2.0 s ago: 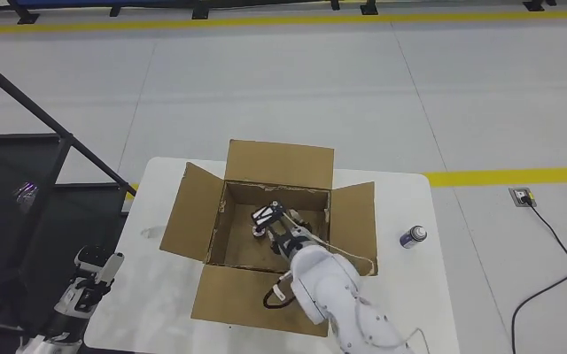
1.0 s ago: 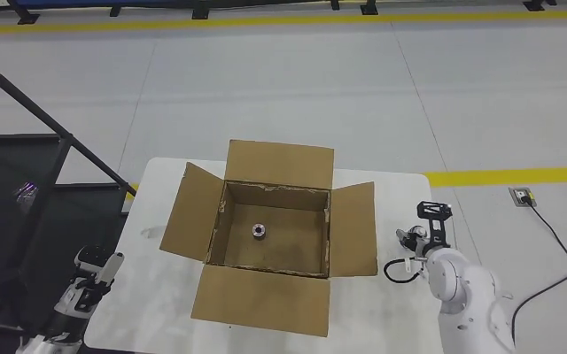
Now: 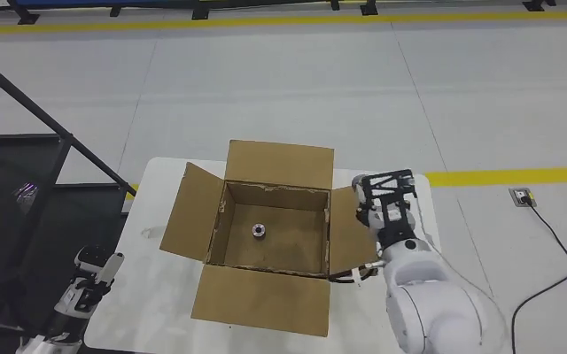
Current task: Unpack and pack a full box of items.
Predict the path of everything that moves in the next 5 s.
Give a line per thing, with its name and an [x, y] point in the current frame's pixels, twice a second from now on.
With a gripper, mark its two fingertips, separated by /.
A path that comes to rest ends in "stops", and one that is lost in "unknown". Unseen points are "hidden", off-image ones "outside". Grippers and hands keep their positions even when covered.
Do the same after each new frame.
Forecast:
blue can with silver top: [363, 186] [316, 212] [287, 228] stops
robot's left gripper: [97, 247]/[120, 257] [97, 247]/[120, 257] [97, 247]/[120, 257] [94, 243]/[129, 245] [121, 230]/[160, 234] [160, 223]/[199, 237] [184, 227]/[225, 248] [212, 235]/[253, 259] [214, 235]/[254, 251] [209, 232]/[248, 245] [160, 258]/[193, 276]
robot's right gripper: [360, 185]/[376, 182] [273, 222]/[283, 215] [276, 230]/[290, 221] [265, 238]/[305, 212] [295, 234]/[353, 207] [322, 235]/[368, 215] [368, 229]/[381, 223] [322, 251]/[326, 226] [274, 248]/[291, 228] [269, 253]/[291, 231] [269, 252]/[292, 227]

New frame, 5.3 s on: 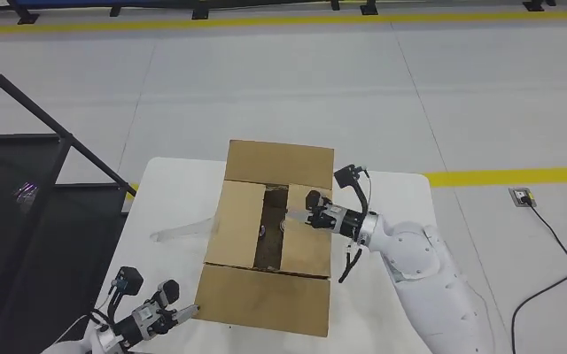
robot's left gripper: [175, 284]/[198, 311] [200, 292]/[212, 327] [199, 284]/[201, 317] [194, 259]/[190, 273] [199, 248]/[201, 258] [206, 235]/[225, 240] [210, 231]/[238, 236] [168, 221]/[200, 219] [152, 231]/[183, 220] [175, 257]/[182, 227] [191, 240]/[190, 208]
robot's right gripper: [286, 212]/[308, 198] [319, 155]/[345, 167] [321, 154]/[332, 165] [330, 163]/[322, 166] [319, 190]/[315, 186] [299, 198]/[309, 200] [296, 211]/[307, 214] [299, 217]/[307, 223] stops

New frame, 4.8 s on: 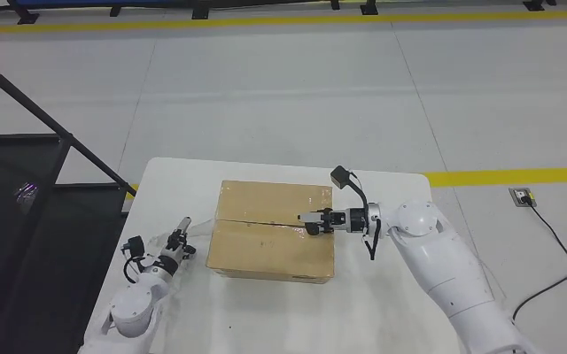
clear packing tape strip: [181, 233] [172, 227] [155, 215] [163, 199] [188, 194] [202, 202] [202, 214] [196, 223] [197, 225] [196, 223] [195, 216]
robot's left gripper: [187, 248]/[187, 216] [184, 226]/[181, 197] [166, 216]/[169, 194] [179, 204]/[192, 186] [196, 202]/[219, 193] [214, 203]/[241, 196] [169, 217]/[175, 195] [181, 221]/[175, 194] [171, 248]/[159, 223] [193, 241]/[174, 214] [190, 216]/[170, 194]

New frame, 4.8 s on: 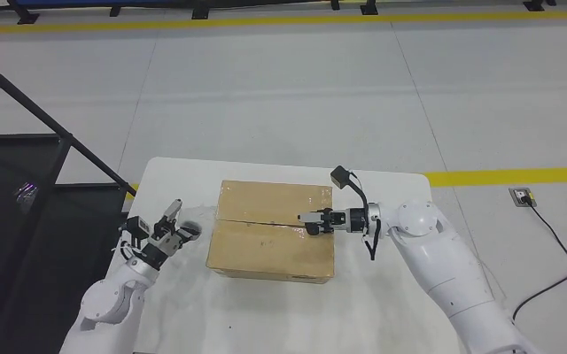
clear packing tape strip: [196, 219] [193, 211] [199, 215] [198, 224] [196, 223] [194, 221] [178, 216] [180, 212] [195, 209] [210, 205] [230, 213]
robot's left gripper: [197, 225]/[177, 199] [183, 208]/[168, 187] [190, 211]/[185, 188] [177, 237]/[160, 213] [198, 246]/[181, 225] [198, 217]/[174, 193] [173, 211]/[162, 192] [168, 201]/[179, 186] [187, 196]/[215, 191] [211, 198]/[250, 203] [239, 205]/[285, 219]
robot's right gripper: [299, 217]/[307, 223] [299, 217]/[307, 223] [299, 217]/[307, 223] [299, 217]/[307, 223] [299, 217]/[307, 223] [299, 217]/[307, 223] [299, 217]/[307, 223] [299, 217]/[307, 223] [299, 216]/[307, 223] [305, 223]/[311, 225] [313, 234]/[319, 235]

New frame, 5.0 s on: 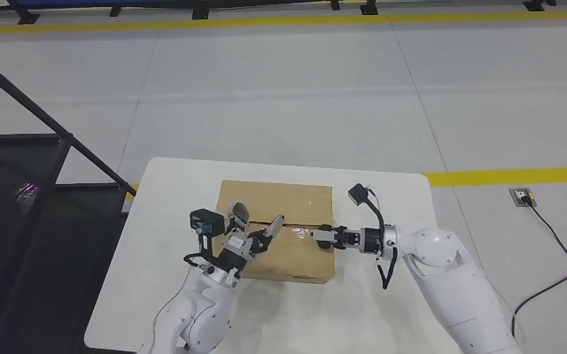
robot's left gripper: [239, 205]/[285, 219] [256, 209]/[302, 226] [254, 210]/[298, 227] [241, 213]/[281, 222] [223, 212]/[261, 218] [203, 214]/[238, 216] [186, 206]/[197, 182] [202, 198]/[217, 173] [217, 189]/[235, 170] [246, 190]/[273, 180] [224, 196]/[237, 182]
robot's right gripper: [313, 234]/[319, 235] [319, 237]/[323, 238] [319, 235]/[324, 236] [315, 233]/[321, 234] [313, 232]/[319, 233] [312, 231]/[318, 233] [316, 231]/[320, 233] [321, 229]/[324, 231] [334, 221]/[331, 224] [340, 224]/[336, 227] [346, 223]/[340, 227]

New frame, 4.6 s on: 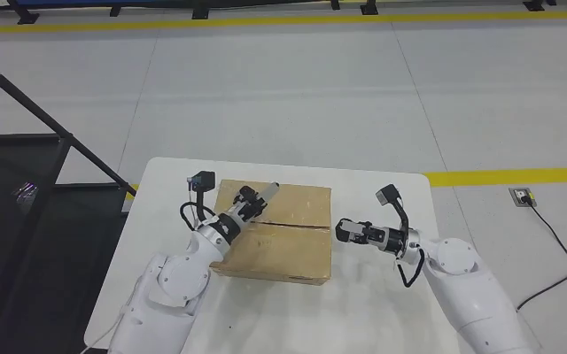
clear packing tape strip: [240, 211] [240, 212] [240, 214] [240, 215] [243, 216] [247, 217] [250, 218] [254, 220] stops
robot's left gripper: [251, 192]/[278, 185] [216, 196]/[220, 175] [229, 205]/[236, 180] [234, 200]/[249, 173] [248, 195]/[264, 169] [264, 199]/[280, 176] [280, 205]/[299, 185] [286, 215]/[310, 200] [291, 210]/[318, 200] [245, 176]/[243, 148] [265, 193]/[279, 165]
robot's right gripper: [342, 224]/[337, 227] [347, 223]/[340, 227] [348, 222]/[341, 227] [356, 221]/[347, 228] [358, 220]/[348, 228] [358, 220]/[349, 228] [360, 222]/[350, 229] stops

